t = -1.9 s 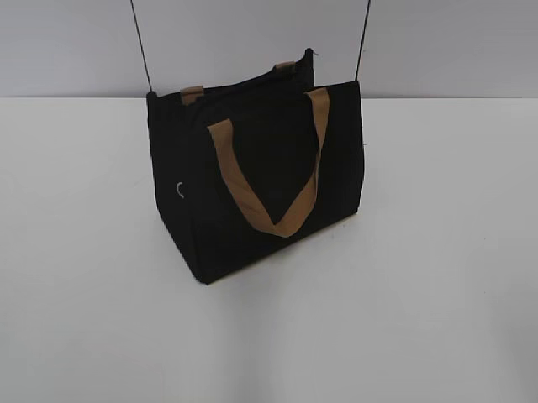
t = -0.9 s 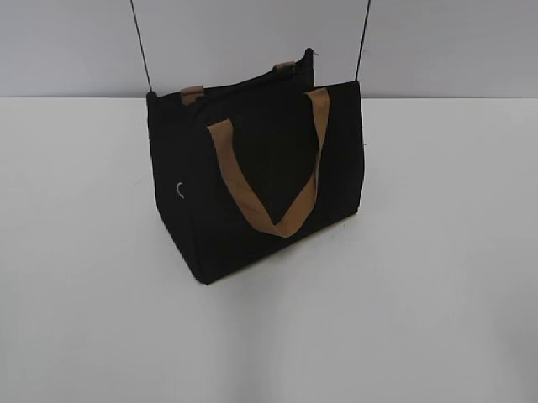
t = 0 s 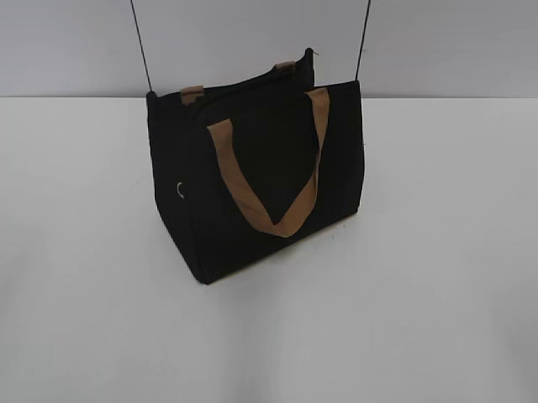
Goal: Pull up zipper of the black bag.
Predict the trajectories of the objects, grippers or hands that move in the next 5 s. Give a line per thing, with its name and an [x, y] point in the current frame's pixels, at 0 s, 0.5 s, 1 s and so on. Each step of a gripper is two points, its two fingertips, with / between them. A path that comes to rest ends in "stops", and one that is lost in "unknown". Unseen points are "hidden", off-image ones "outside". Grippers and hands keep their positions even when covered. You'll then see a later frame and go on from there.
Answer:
metal zipper pull with ring: [180, 186] [180, 186] [180, 186] [180, 186] [180, 186] [180, 186] [180, 186] [174, 181] [166, 175] [163, 163] [171, 135]
robot's left gripper: outside outside [20, 145]/[66, 151] [118, 191]/[152, 205] [155, 201]/[185, 215] [171, 194]/[198, 208] [178, 198]/[200, 210] [186, 201]/[193, 205] [187, 209]/[188, 210] [156, 181]/[157, 181] [112, 117]/[114, 118]

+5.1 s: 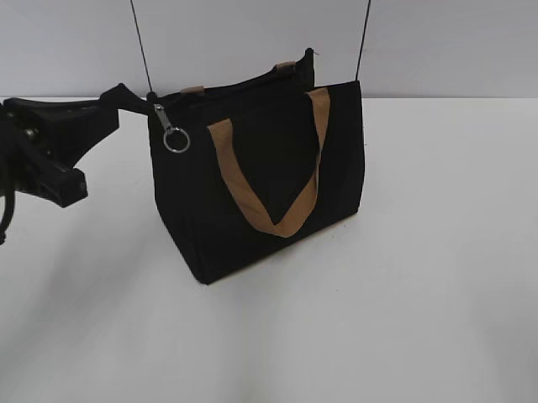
metal zipper pull with ring: [172, 131] [172, 106] [171, 100] [172, 100] [171, 100] [171, 100] [171, 100] [169, 99] [174, 101] [206, 98] [229, 89]
robot's left gripper: [108, 113]/[109, 114] [104, 83]/[105, 84] [104, 72]/[105, 73] [104, 72]/[105, 73] [104, 71]/[105, 72] [104, 71]/[105, 71] [104, 68]/[105, 69] [104, 65]/[106, 65] [105, 64]/[106, 65] [106, 66]/[107, 66] [103, 73]/[104, 74]
robot's right gripper: outside outside [482, 184]/[503, 162] [387, 118]/[404, 98] [233, 97]/[250, 78] [177, 113]/[192, 93] [166, 119]/[182, 99] [170, 123]/[180, 108] [182, 119]/[182, 119] [227, 109]/[227, 109] [260, 109]/[260, 109]

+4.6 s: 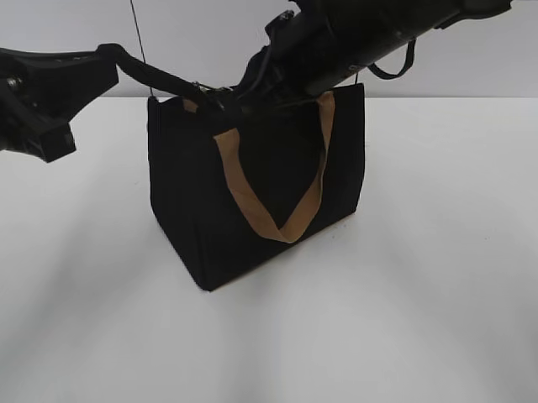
metal zipper pull with ring: [214, 97] [233, 87] [249, 71] [279, 71] [308, 69] [308, 74] [308, 80] stops
robot's left gripper: [106, 66]/[107, 66] [99, 75]/[101, 76] [95, 80]/[96, 80] [90, 80]/[92, 81] [88, 82]/[89, 82] [86, 80]/[87, 80] [85, 78]/[86, 78] [82, 82]/[87, 84] [50, 106]/[90, 115] outside/[37, 188] outside
robot's right gripper: [237, 108]/[237, 108] [263, 108]/[263, 108] [274, 84]/[274, 84] [300, 85]/[300, 85] [334, 71]/[334, 71] [355, 57]/[355, 57] [326, 51]/[332, 50] [309, 59]/[341, 52] [340, 74]/[374, 62] [383, 81]/[419, 65] [447, 106]/[491, 95]

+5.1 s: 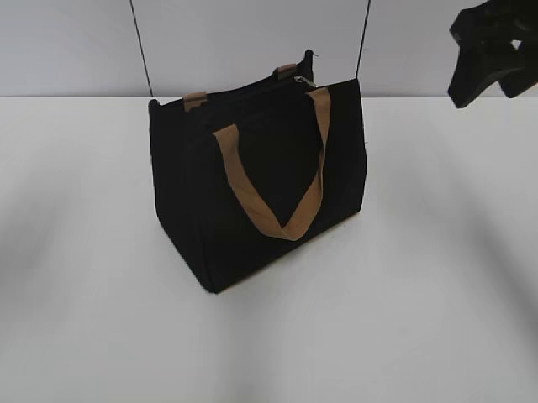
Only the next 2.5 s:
robot's right gripper: [461, 101]/[506, 92] outside outside outside stops

